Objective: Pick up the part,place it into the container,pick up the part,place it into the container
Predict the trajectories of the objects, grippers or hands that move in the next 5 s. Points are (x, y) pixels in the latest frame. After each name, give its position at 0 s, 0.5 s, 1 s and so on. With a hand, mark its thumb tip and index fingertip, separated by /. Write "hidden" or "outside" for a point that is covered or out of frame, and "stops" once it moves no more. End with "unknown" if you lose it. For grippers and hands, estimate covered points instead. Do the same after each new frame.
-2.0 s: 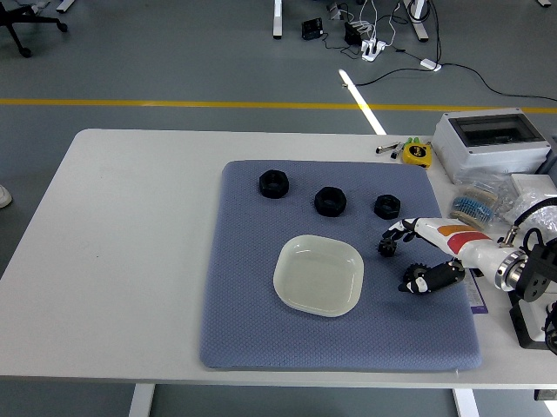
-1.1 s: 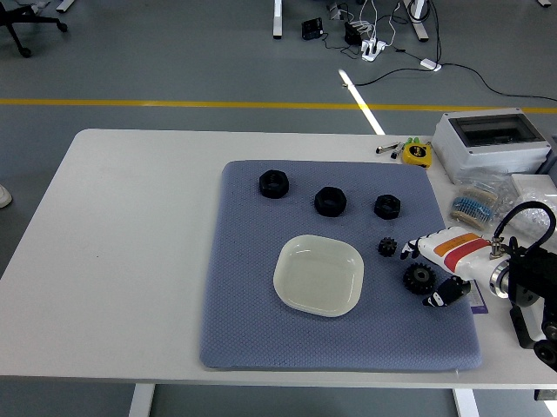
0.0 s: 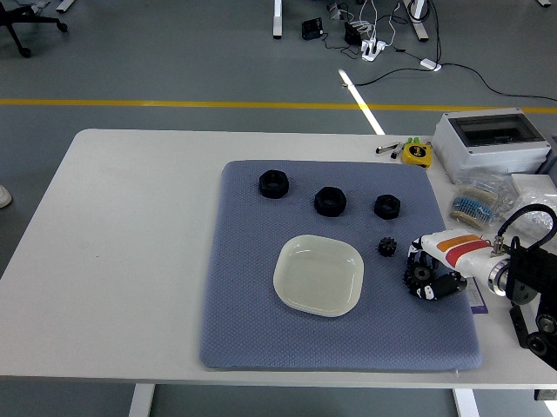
large black gear: (419, 276) (388, 256) (328, 258) (311, 283) (305, 288) stops
white and black robot hand: (412, 291)/(410, 263) (379, 274)/(378, 242) (319, 275)/(318, 244) (305, 301)/(299, 270) (313, 285)/(293, 233) (343, 252)/(333, 203) (376, 247)/(371, 217) (388, 253)/(383, 230) (388, 255)/(380, 232) (388, 258)/(380, 235) (390, 258)/(384, 237)

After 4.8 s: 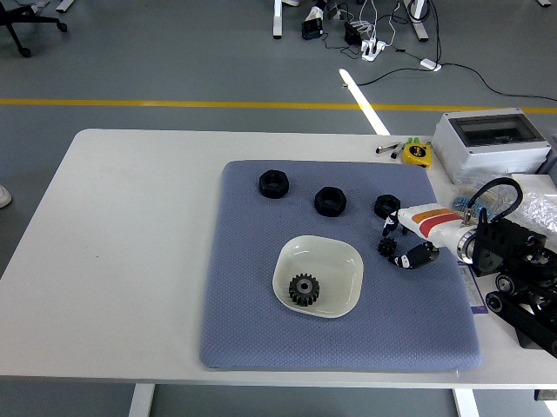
small black gear: (387, 247) (385, 248) (388, 247) (391, 238) (371, 232) (334, 249) (305, 277) (303, 281) stops
white and black robot hand: (391, 259)/(384, 235) (389, 257)/(384, 240) (392, 255)/(387, 238) (394, 246)/(391, 229) (374, 240)/(372, 223) (339, 259)/(332, 240) (314, 288)/(303, 267) (313, 292)/(301, 270) (314, 292)/(303, 271) (323, 294)/(302, 249) (326, 244)/(319, 185)

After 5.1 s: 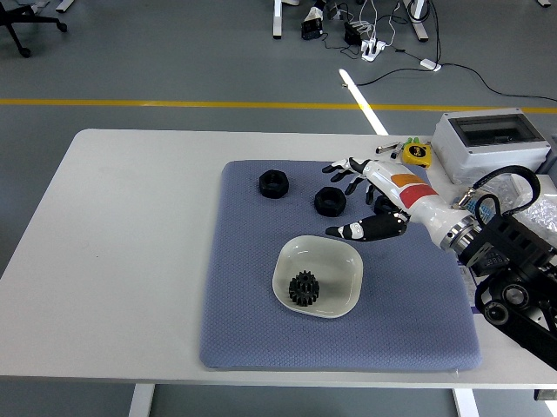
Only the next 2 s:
white and black robot hand: (326, 231)/(323, 170) (393, 156)/(398, 118) (452, 148)/(442, 131) (477, 143)/(462, 136) (479, 142)/(464, 136)

